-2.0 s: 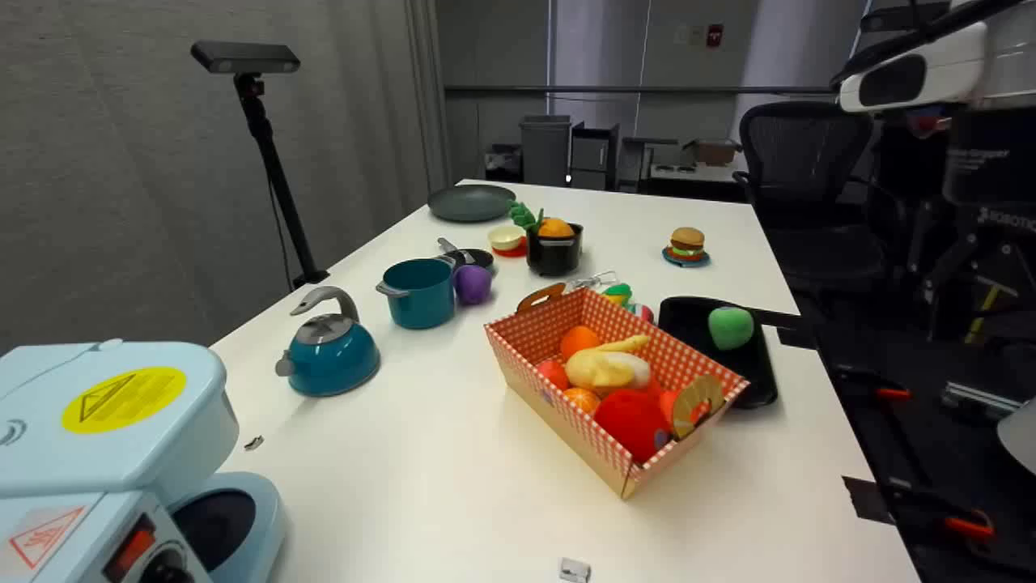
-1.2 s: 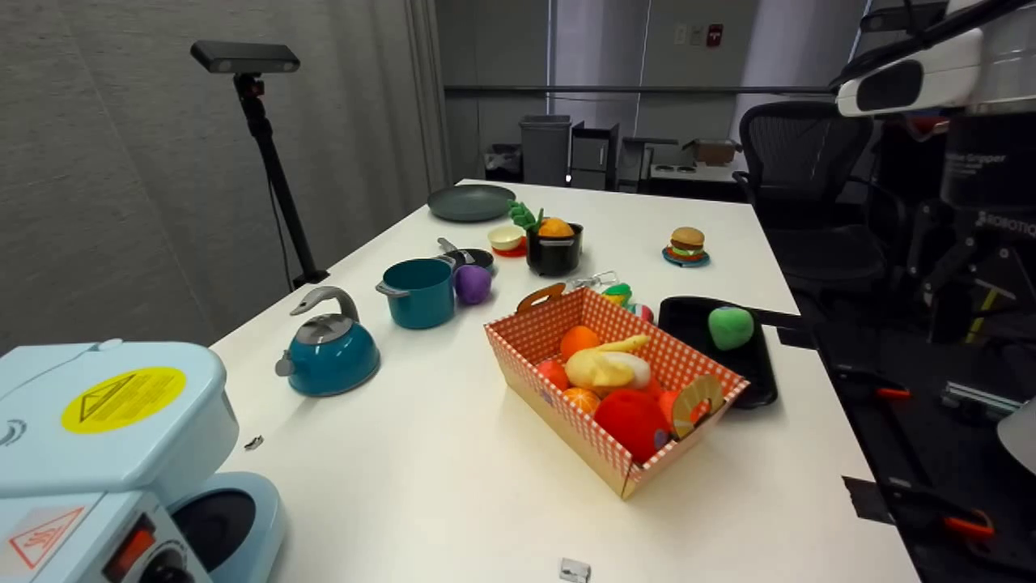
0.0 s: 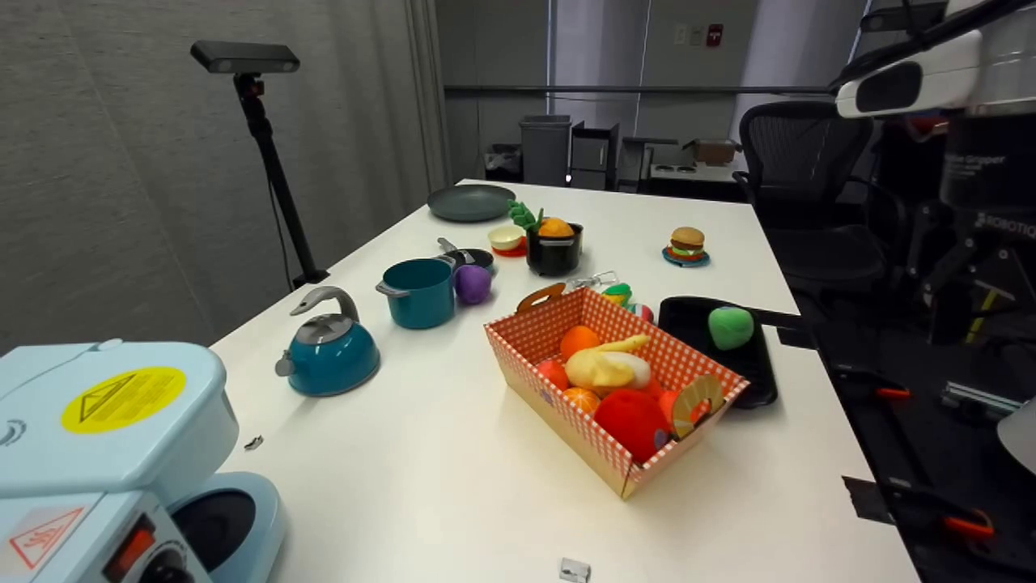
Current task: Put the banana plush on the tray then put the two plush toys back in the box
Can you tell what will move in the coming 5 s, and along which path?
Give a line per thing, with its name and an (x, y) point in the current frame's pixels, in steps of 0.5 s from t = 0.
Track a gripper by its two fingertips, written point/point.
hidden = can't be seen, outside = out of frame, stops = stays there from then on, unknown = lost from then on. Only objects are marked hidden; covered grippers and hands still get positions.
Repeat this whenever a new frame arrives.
yellow banana plush: (609, 366) (609, 366) (609, 366) (609, 366) (609, 366) (609, 366) (609, 366) (609, 368) (609, 372) (617, 355) (648, 322)
gripper: (945, 342)/outside (894, 333)/(983, 404) (790, 324)/(847, 390) (697, 319)/(734, 382) (652, 301)/(672, 352) (629, 321)/(643, 372) (604, 336)/(614, 387) (602, 344)/(610, 393) (605, 364)/(609, 390) (609, 359)/(611, 367) (645, 317)/(647, 323)

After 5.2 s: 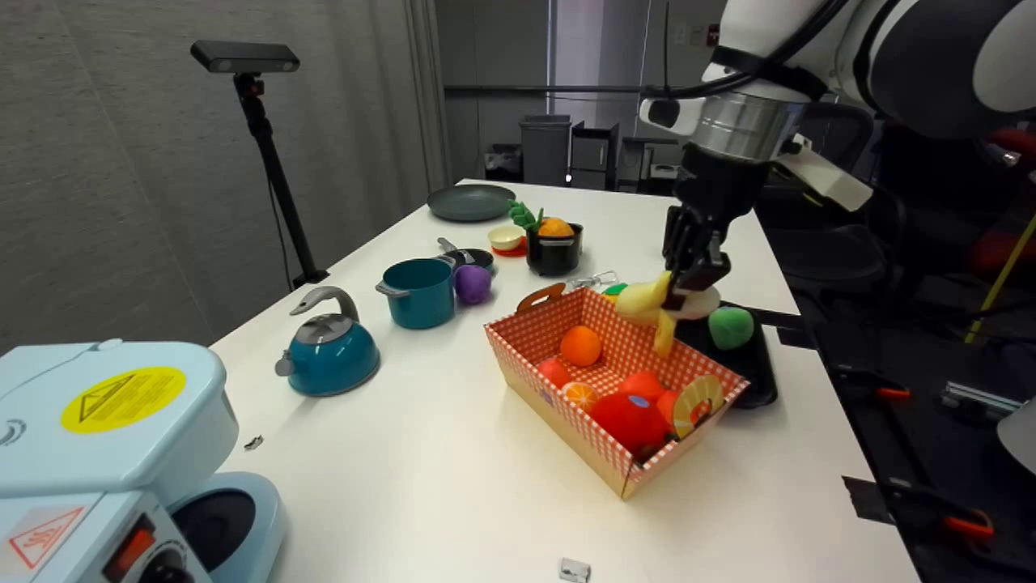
yellow banana plush: (665, 306) (691, 300) (717, 294) (739, 295) (742, 321) (746, 346) (746, 351) (746, 351) (746, 351) (739, 350) (731, 348)
green apple plush: (730, 327) (730, 327) (730, 327) (730, 327) (730, 327) (730, 327) (730, 327) (730, 327) (730, 327) (716, 326) (703, 324)
gripper: (665, 301)/(667, 307) (703, 278)/(706, 283) (725, 280)/(727, 285) (736, 274)/(747, 297) (739, 260)/(756, 296) (742, 255)/(754, 288) (747, 263)/(757, 294) (748, 272)/(751, 300) (750, 280)/(748, 306) (752, 301)/(748, 328) (723, 301)/(717, 329)

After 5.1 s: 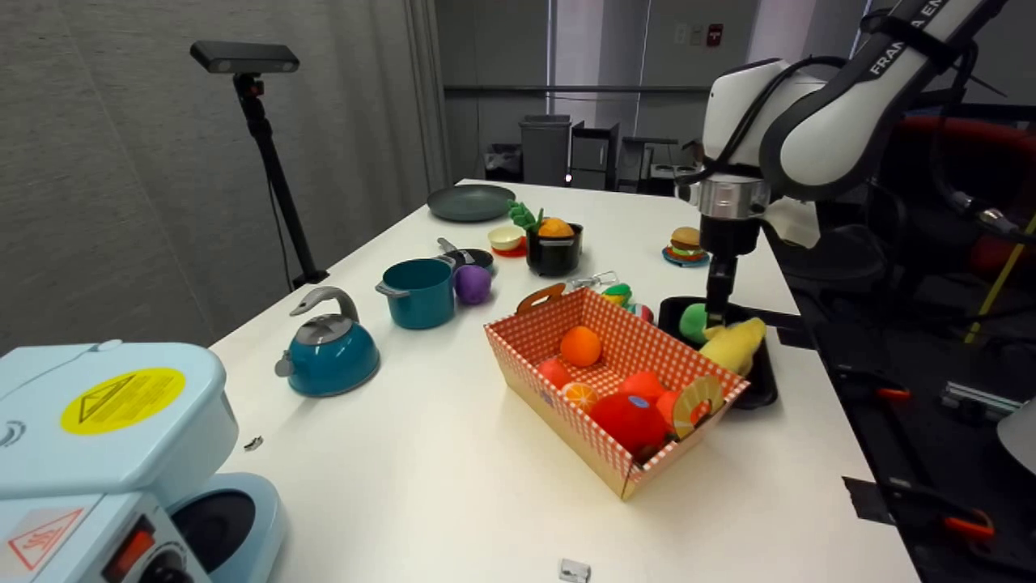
yellow banana plush: (730, 348) (721, 342) (714, 337) (733, 344) (753, 337) (735, 325) (709, 342) (694, 366) (680, 369) stops
green apple plush: (701, 324) (694, 324) (688, 324) (695, 320) (709, 303) (695, 283) (668, 299) (648, 333) (625, 348) (605, 368) (604, 369)
gripper: (718, 303)/(713, 329) (696, 320)/(694, 332) (693, 324)/(693, 329) (703, 316)/(705, 322) (725, 302)/(729, 309) (704, 275)/(708, 281) (675, 292)/(679, 299) (657, 326)/(661, 334) (634, 333)/(640, 349) (631, 318)/(643, 358) (641, 303)/(657, 343)

